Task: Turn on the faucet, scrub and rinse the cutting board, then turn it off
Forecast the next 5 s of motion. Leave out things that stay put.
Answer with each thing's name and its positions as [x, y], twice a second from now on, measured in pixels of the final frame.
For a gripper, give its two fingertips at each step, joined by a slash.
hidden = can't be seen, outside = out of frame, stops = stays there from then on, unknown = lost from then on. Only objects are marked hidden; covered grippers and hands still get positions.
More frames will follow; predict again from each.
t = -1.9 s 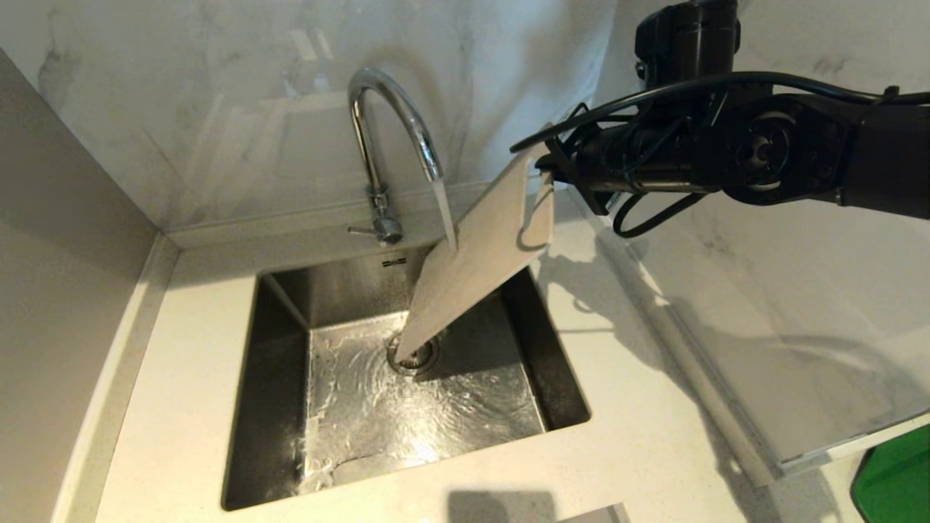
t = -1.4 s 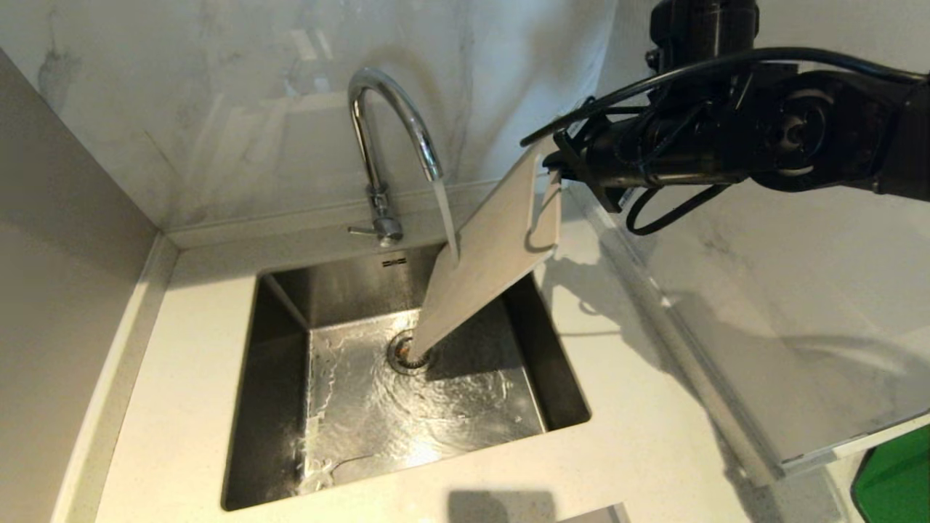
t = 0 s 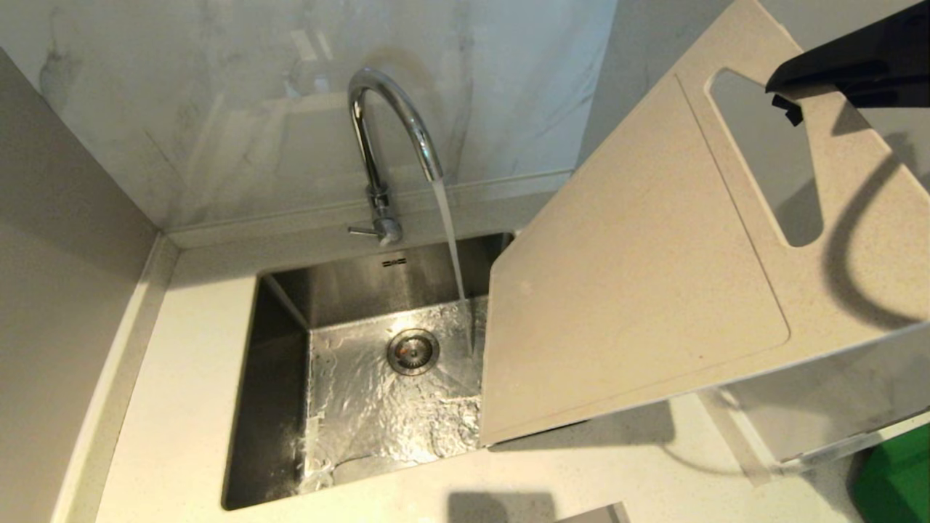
beige cutting board: [696, 247] [696, 255] [696, 263] [694, 262] [687, 263] [683, 263] [680, 260] [687, 262] [681, 264] [680, 281] [682, 291]
green and yellow sponge: hidden hidden [99, 279] [264, 210] [407, 177] [508, 219] [558, 267] [527, 335] [439, 399] [408, 304] [472, 260]
robot's left gripper: outside [13, 449]/[15, 450] [137, 322]/[139, 322] [289, 242]/[290, 243] [427, 232]/[428, 233] [519, 270]/[521, 271] [550, 317]/[552, 318] [526, 376]/[528, 377] [432, 441]/[433, 443] [401, 353]/[402, 354] [472, 307]/[473, 308]
robot's right gripper: [770, 86]/[774, 94] [769, 94]/[773, 101] [763, 106]/[768, 113] [761, 106]/[765, 113] [757, 103]/[761, 110] [751, 104]/[755, 112] [748, 101]/[752, 109] [751, 98]/[755, 106] [749, 99]/[752, 107] [747, 105]/[751, 113] [745, 123]/[749, 131]

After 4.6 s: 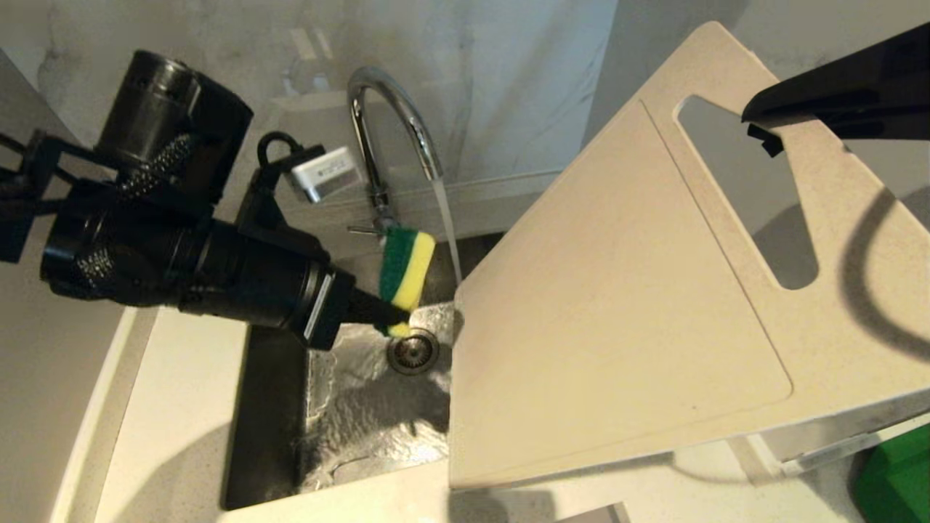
beige cutting board: [680, 285] [680, 293] [672, 304] [679, 294] [680, 283] [669, 284] [666, 307] [681, 307] [648, 286] [592, 266] [541, 242]
green and yellow sponge: [404, 280] [488, 256] [549, 248] [516, 309] [464, 359] [391, 343] [278, 245] [104, 146] [118, 153] [200, 145] [228, 145]
robot's left gripper: [408, 326]/[409, 327] [488, 310]/[490, 311] [551, 295]/[552, 297] [527, 362]/[528, 363] [448, 405]/[449, 406] [394, 401]/[395, 402] [294, 289]/[296, 290] [154, 203]/[156, 203] [169, 210]/[172, 211] [248, 206]/[250, 206] [268, 209]/[270, 210]
robot's right gripper: [747, 113]/[751, 121] [742, 127]/[745, 135] [733, 136]/[737, 144] [735, 127]/[738, 135] [741, 106]/[744, 115] [742, 90]/[744, 99] [732, 125]/[735, 133] [740, 151]/[743, 159] [702, 137]/[705, 143] [645, 136]/[649, 142] [609, 128]/[613, 134]

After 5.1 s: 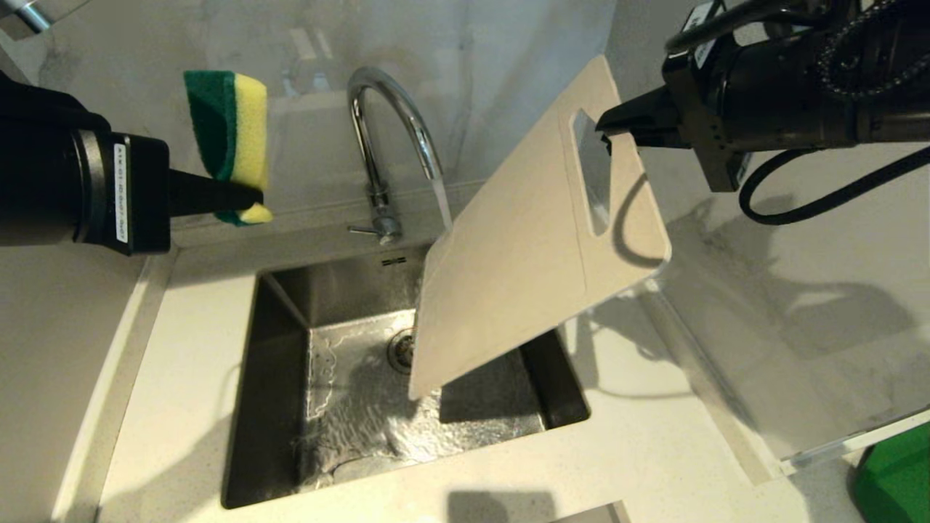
beige cutting board: [535, 238] [506, 233] [496, 228] [512, 225] [563, 249] [655, 310] [718, 374] [704, 443] [689, 511] [630, 509] [564, 497]
green and yellow sponge: [230, 145] [232, 129] [235, 133] [236, 137] [239, 140] [243, 145] [247, 149] [250, 151] [254, 154] stops
robot's left gripper: [269, 207]/[271, 207] [275, 194]/[277, 194] [276, 199]/[279, 199] [276, 201]/[279, 201] [279, 207]/[281, 208] [283, 210]/[285, 210] [285, 211]/[287, 211] [289, 215]/[291, 215] stops
robot's right gripper: [603, 128]/[607, 133] [566, 141]/[569, 146] [560, 139]/[563, 144] [566, 130]/[569, 135] [651, 129]/[655, 135] [762, 182]/[767, 187] [795, 232]/[801, 237] [855, 404]/[860, 406] outside outside [725, 513]/[732, 512]

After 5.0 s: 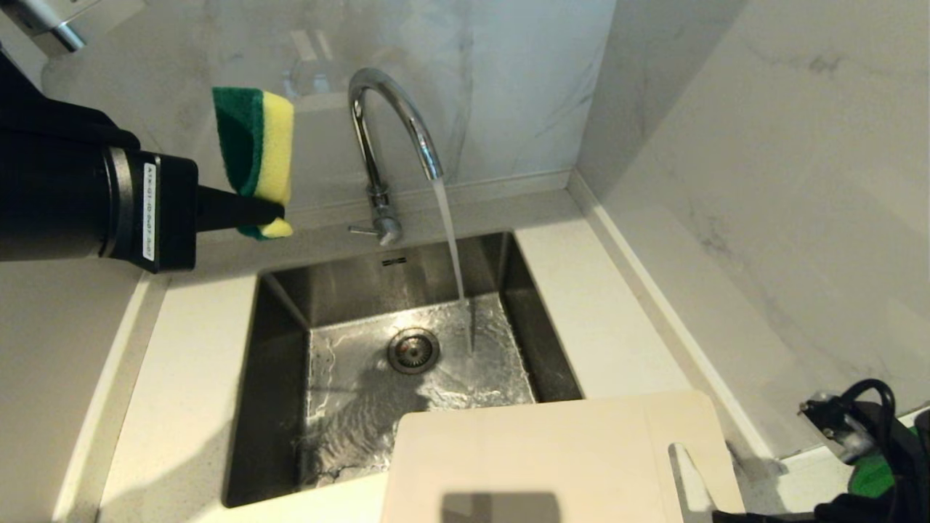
beige cutting board: [564, 497] [546, 469] [536, 454] [539, 460] [534, 461] stops
green and yellow sponge: [256, 160] [258, 178] [260, 190] [261, 192] [262, 194] [258, 191] [253, 186] [246, 183] [240, 175] [225, 164] [207, 149]
robot's left gripper: [289, 221]/[291, 222] [288, 241]/[290, 242] [289, 246]/[291, 246] [290, 246]/[292, 247] [291, 250]/[293, 251] [288, 246]/[290, 247] [285, 244]/[287, 245] [279, 240]/[282, 241] [276, 234]/[279, 234] [268, 227]/[270, 228] [255, 212]/[257, 212]
robot's right gripper: [725, 513]/[732, 512] [694, 501]/[702, 502] [691, 458]/[698, 459] [696, 476]/[704, 477] [683, 479]/[716, 482] [662, 469]/[719, 472] [638, 460]/[673, 465] [712, 458]/[713, 459] outside stops

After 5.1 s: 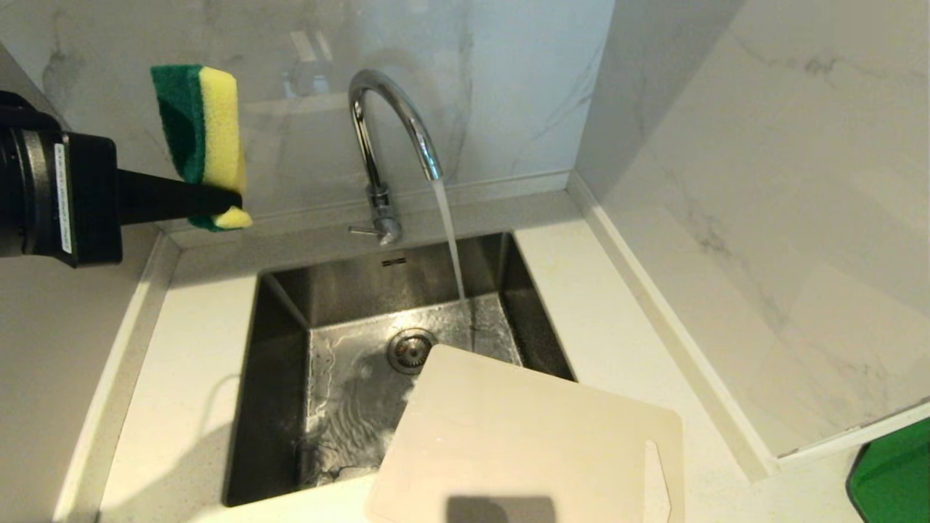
green and yellow sponge: [202, 145] [183, 144] [175, 148] [182, 159] [222, 178] [263, 175] [272, 176] [281, 178] [252, 202] [158, 270] [155, 305]
robot's left gripper: [249, 210]/[251, 211] [231, 207]/[233, 208] [223, 212]/[226, 213] [225, 224]/[227, 225] [256, 244]/[258, 245] [298, 228]/[300, 229] [349, 212]/[351, 213] [363, 204]/[365, 205] [251, 225]/[253, 225] [146, 303]/[148, 303] [157, 332]/[159, 332]

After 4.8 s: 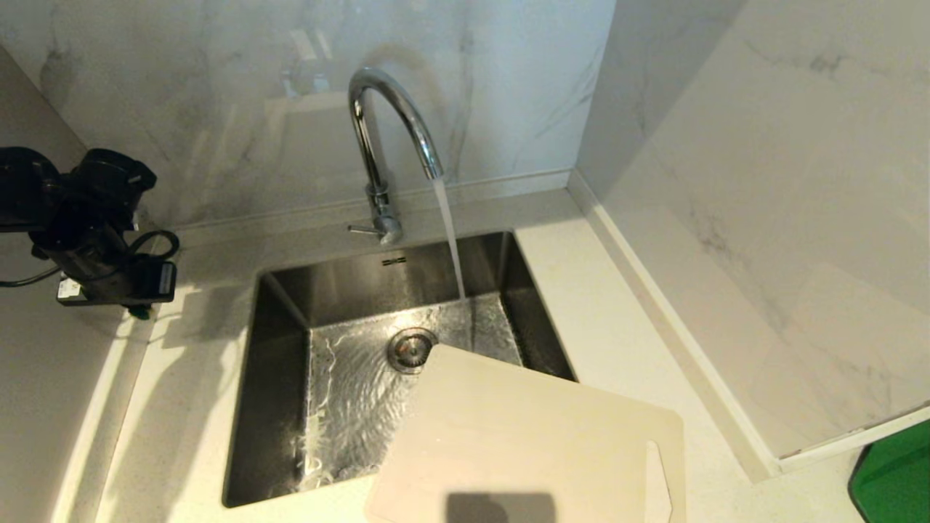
green and yellow sponge: [150, 289] [163, 330] [173, 354] [182, 375] stops
robot's left gripper: [148, 315]/[150, 315] [166, 356]/[168, 355] [165, 390]/[181, 387] [143, 386]/[198, 378] [158, 340]/[225, 341] [250, 293]/[291, 297] [313, 299]/[314, 299] [345, 267]/[347, 267] [342, 247]/[343, 247] [343, 240]/[344, 240] [351, 242]/[352, 242]

